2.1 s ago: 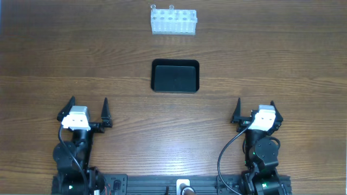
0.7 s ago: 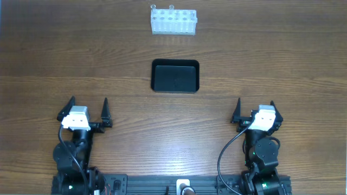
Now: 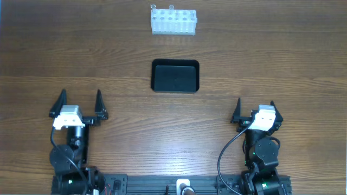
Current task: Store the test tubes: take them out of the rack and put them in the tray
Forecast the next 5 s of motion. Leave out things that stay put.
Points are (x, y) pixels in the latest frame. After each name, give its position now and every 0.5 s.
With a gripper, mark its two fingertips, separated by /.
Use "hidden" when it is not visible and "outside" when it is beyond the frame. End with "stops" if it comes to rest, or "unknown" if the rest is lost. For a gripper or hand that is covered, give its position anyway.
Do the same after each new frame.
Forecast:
robot's left gripper: (66, 90)/(98, 90) (73, 56)/(105, 58) (111, 20)/(140, 24) (130, 9)/(157, 9) (139, 2)/(165, 1) (141, 4)/(165, 2) (142, 4)/(160, 2) (146, 4)/(159, 3) (149, 5)/(158, 4) (150, 5)/(156, 5) (152, 6)/(156, 5)

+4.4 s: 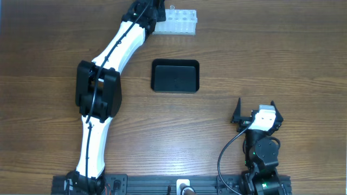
clear test tube: hidden hidden hidden hidden hidden hidden hidden (166, 61) (162, 67) (160, 73) (160, 77)
robot's left gripper: (150, 5)/(157, 5) (152, 6)/(157, 5) (153, 6)/(157, 5) (154, 6)/(156, 6) (155, 5)/(157, 5) outside outside (165, 46)/(168, 45) (162, 54)/(164, 53) (159, 62)/(162, 61) (159, 65)/(162, 65)

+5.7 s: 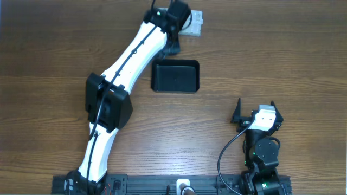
robot's left gripper: (158, 48)/(168, 46) outside outside (167, 1)/(178, 5) (169, 4)/(179, 8) (170, 4)/(181, 8) (173, 2)/(184, 7) outside/(184, 5) (173, 0)/(184, 5) (175, 4)/(183, 7) (177, 4)/(182, 6)

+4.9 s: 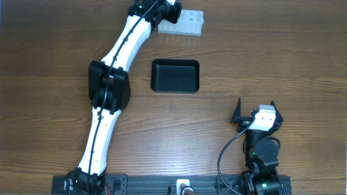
clear test tube: hidden hidden hidden hidden hidden (166, 55) (165, 61) (165, 68) (165, 74) (165, 76) (165, 79)
robot's left gripper: (177, 4)/(182, 7) (178, 5)/(181, 6) (179, 5)/(181, 6) outside outside (167, 35)/(170, 35) (163, 51)/(166, 51) (164, 58)/(167, 58) (165, 60)/(168, 60) (164, 63)/(168, 63) (165, 64)/(169, 64)

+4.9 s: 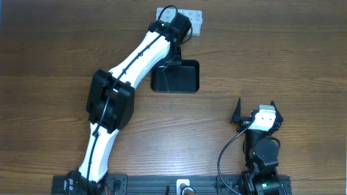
robot's left gripper: (164, 64)/(168, 64) (164, 54)/(174, 53) (161, 12)/(186, 10) outside (46, 32)/(84, 29) (51, 83)/(85, 79) (65, 95)/(96, 92) (74, 98)/(104, 98) stops

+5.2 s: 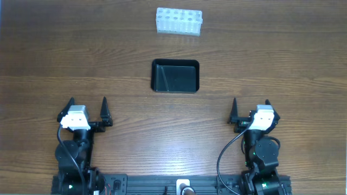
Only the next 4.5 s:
robot's right gripper: (236, 99)/(265, 100) (233, 79)/(263, 79) (192, 40)/(219, 35) (163, 23)/(187, 19) (162, 17)/(185, 15) (165, 14)/(187, 14) (168, 10)/(191, 11) (172, 13)/(187, 13) (175, 14)/(186, 14) (178, 14)/(185, 14)

